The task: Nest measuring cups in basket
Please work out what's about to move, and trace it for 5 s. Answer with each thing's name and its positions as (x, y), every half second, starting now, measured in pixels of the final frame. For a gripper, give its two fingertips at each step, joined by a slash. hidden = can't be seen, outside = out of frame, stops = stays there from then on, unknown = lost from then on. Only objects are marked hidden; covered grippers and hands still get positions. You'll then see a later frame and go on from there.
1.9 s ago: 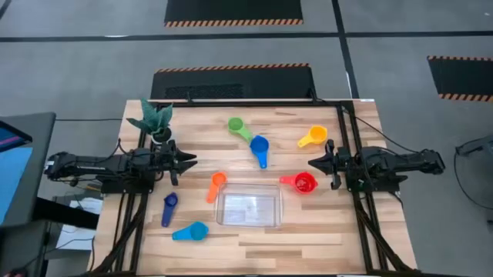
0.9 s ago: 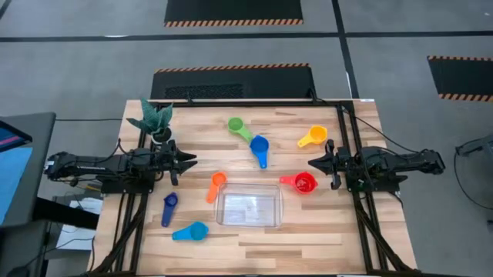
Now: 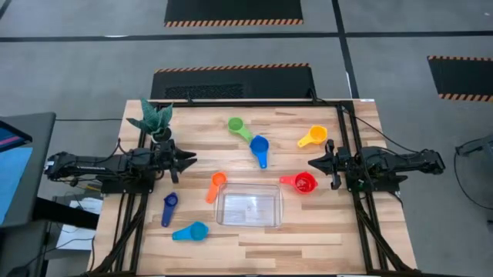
robot's left gripper: (197, 155)/(198, 160) (196, 151)/(197, 153) (186, 135)/(184, 137) (223, 125)/(224, 131) (275, 130)/(277, 137) (300, 149)/(302, 155) (301, 164)/(302, 169) (301, 166)/(302, 172) (299, 170)/(300, 176) stops
robot's right gripper: (309, 163)/(309, 162) (314, 157)/(314, 156) (345, 139)/(344, 138) (335, 128)/(335, 128) (332, 132)/(332, 131) (343, 124)/(343, 123) (342, 130)/(342, 129) stops

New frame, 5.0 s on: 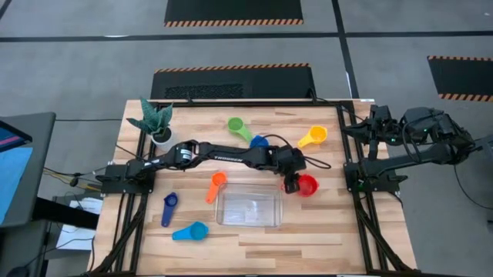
red measuring cup: (301, 185) (302, 186) (303, 188) (306, 190) (306, 190) (303, 191) (300, 194) (306, 181) (251, 195) (252, 212) (252, 211)
robot's left gripper: (299, 171)/(301, 177) (300, 174)/(302, 180) (297, 174)/(299, 179) (300, 175)/(302, 181) (300, 174)/(302, 180) (299, 178)/(301, 184) (301, 180)/(301, 181) (308, 168)/(308, 168) (259, 186)/(259, 186) (264, 202)/(264, 202) (264, 201)/(262, 204)

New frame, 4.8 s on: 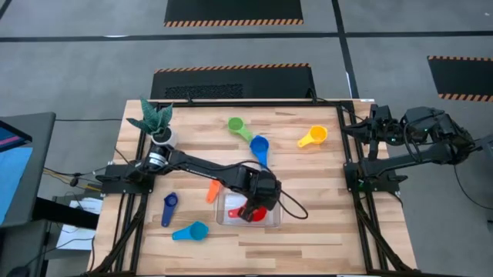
blue measuring cup: (260, 150) (260, 150) (260, 150) (260, 150) (259, 150) (259, 149) (259, 150) (271, 161) (264, 184) hidden hidden
robot's left gripper: (264, 202)/(263, 204) (265, 190)/(264, 193) (267, 151)/(268, 155) (270, 150)/(271, 153) (271, 142)/(273, 145) (268, 144)/(270, 146) (266, 153)/(268, 155) (286, 163)/(286, 163) (266, 191)/(266, 191) (252, 202)/(252, 202) (247, 217)/(247, 217)

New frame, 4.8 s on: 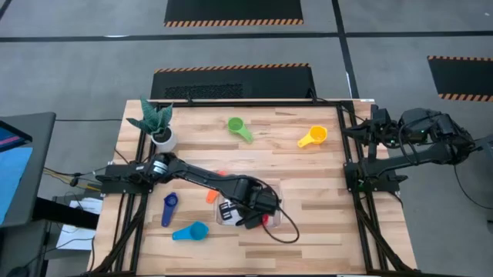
robot's left gripper: (249, 210)/(249, 210) (248, 219)/(248, 219) (250, 219)/(249, 220) (252, 219)/(251, 220) (252, 218)/(251, 219) (256, 216)/(250, 220) (253, 209)/(246, 216) (241, 217)/(241, 218) (239, 214)/(239, 214) stops

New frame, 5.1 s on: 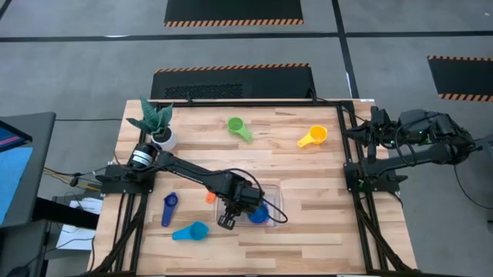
yellow measuring cup: (314, 136) (314, 136) (314, 136) (314, 136) (314, 136) (314, 136) (314, 136) (314, 136) (306, 144) (287, 158) (283, 161)
robot's left gripper: (239, 211)/(239, 211) (241, 204)/(241, 204) (239, 204)/(239, 204) (246, 182)/(246, 182) (279, 138)/(279, 138) (266, 135)/(266, 135) (238, 139)/(238, 139) (233, 146)/(233, 146) (233, 148)/(233, 148) (234, 148)/(234, 148) (229, 151)/(229, 151)
robot's right gripper: (343, 133)/(343, 133) (343, 133)/(343, 133) (343, 134)/(343, 133) (343, 135)/(343, 134) (343, 126)/(343, 126) (323, 118)/(323, 118) (320, 119)/(320, 119) (315, 131)/(315, 131) (307, 144)/(307, 144) (278, 158)/(278, 158) (297, 150)/(297, 150)

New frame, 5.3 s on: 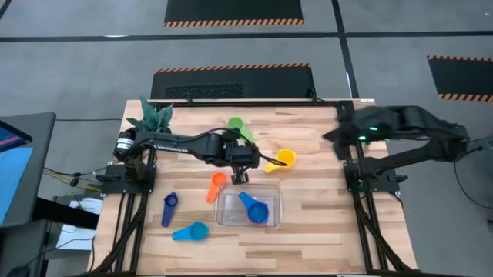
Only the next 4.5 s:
yellow measuring cup: (283, 161) (283, 161) (282, 161) (282, 161) (281, 161) (280, 161) (279, 160) (274, 161) (250, 182) hidden
robot's left gripper: (245, 157)/(245, 157) (279, 155)/(279, 155) (300, 160)/(301, 161) (298, 156)/(300, 164) (291, 160)/(293, 169) (285, 163)/(287, 172) (284, 164)/(284, 165) (284, 159)/(284, 159) (257, 197)/(257, 197) (245, 210)/(245, 210)
robot's right gripper: (325, 137)/(325, 137) (357, 115)/(357, 115) (355, 122)/(355, 122) (354, 126)/(355, 125) stops

